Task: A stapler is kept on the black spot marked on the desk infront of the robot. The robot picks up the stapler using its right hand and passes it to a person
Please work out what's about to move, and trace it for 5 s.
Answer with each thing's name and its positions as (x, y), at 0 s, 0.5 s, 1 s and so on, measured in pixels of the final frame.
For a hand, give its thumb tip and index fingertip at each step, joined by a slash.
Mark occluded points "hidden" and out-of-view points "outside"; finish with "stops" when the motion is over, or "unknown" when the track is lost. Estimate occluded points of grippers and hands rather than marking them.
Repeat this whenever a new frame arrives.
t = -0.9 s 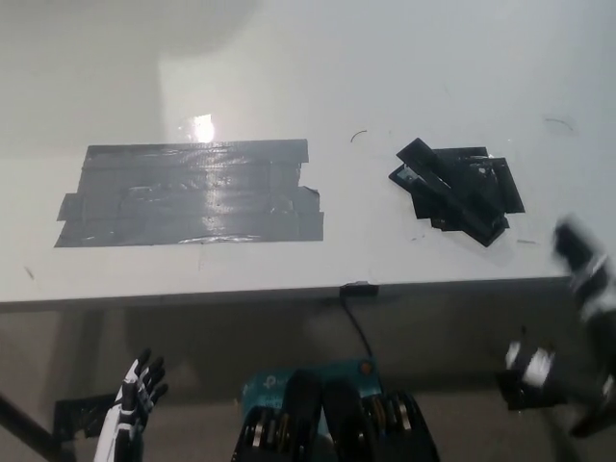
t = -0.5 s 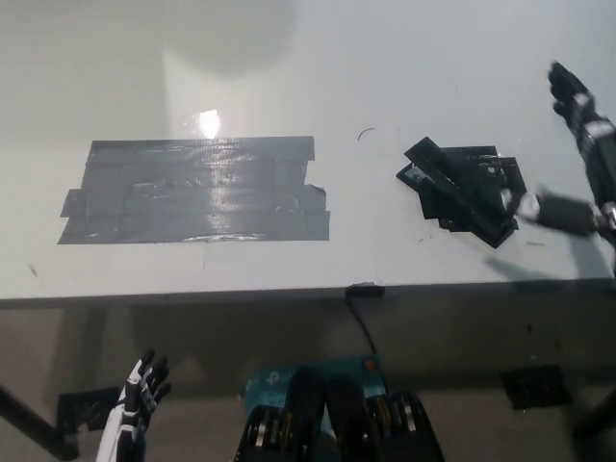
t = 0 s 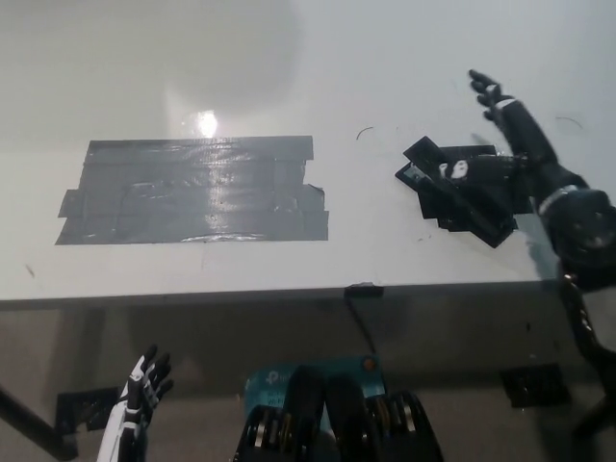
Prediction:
black stapler: (457, 191) (457, 191) (457, 191) (454, 190) (448, 190) (449, 190) (458, 190) (477, 183) (491, 170) (485, 152) (449, 106)
left robot hand: (136, 376)/(155, 346) (140, 375)/(159, 343) (140, 375)/(161, 340) (141, 375)/(162, 338) (141, 376)/(162, 339) (141, 377)/(162, 341) (141, 377)/(162, 340) (172, 386)/(162, 340) (193, 397)/(162, 340) (195, 404)/(162, 342) (195, 409)/(163, 341)
right robot hand: (436, 170)/(470, 71) (404, 189)/(441, 102) (411, 201)/(442, 115) (411, 211)/(435, 126) (406, 212)/(420, 136) (409, 203)/(428, 145) (421, 198)/(451, 146) (442, 180)/(482, 143) (465, 150)/(505, 140) (463, 122)/(505, 136) (429, 74)/(474, 90)
human hand: outside outside outside outside outside outside outside outside (438, 40)/(401, 112) (458, 49)/(419, 118) (444, 57)/(401, 126)

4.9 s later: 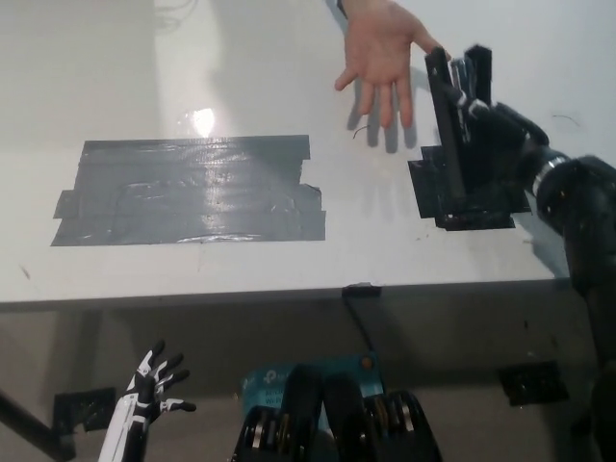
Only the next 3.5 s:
black stapler: (465, 122) (407, 62) (358, 32) (333, 64) (319, 85) hidden hidden hidden
left robot hand: (195, 408)/(163, 342) (195, 410)/(164, 339) (195, 411)/(167, 336) (197, 407)/(170, 328) (196, 406)/(173, 324) (196, 409)/(176, 330) (184, 377)/(178, 337) (187, 386)/(181, 347)
right robot hand: (444, 88)/(488, 107) (390, 35)/(435, 43) (337, 9)/(385, 9) (304, 43)/(349, 22) (307, 65)/(340, 10) (313, 52)/(353, 1) (366, 139)/(402, 37) (434, 307)/(472, 215)
human hand: (449, 59)/(407, 127) (430, 52)/(383, 121) (403, 50)/(357, 121) (371, 50)/(343, 123) (363, 44)/(356, 113) outside outside outside

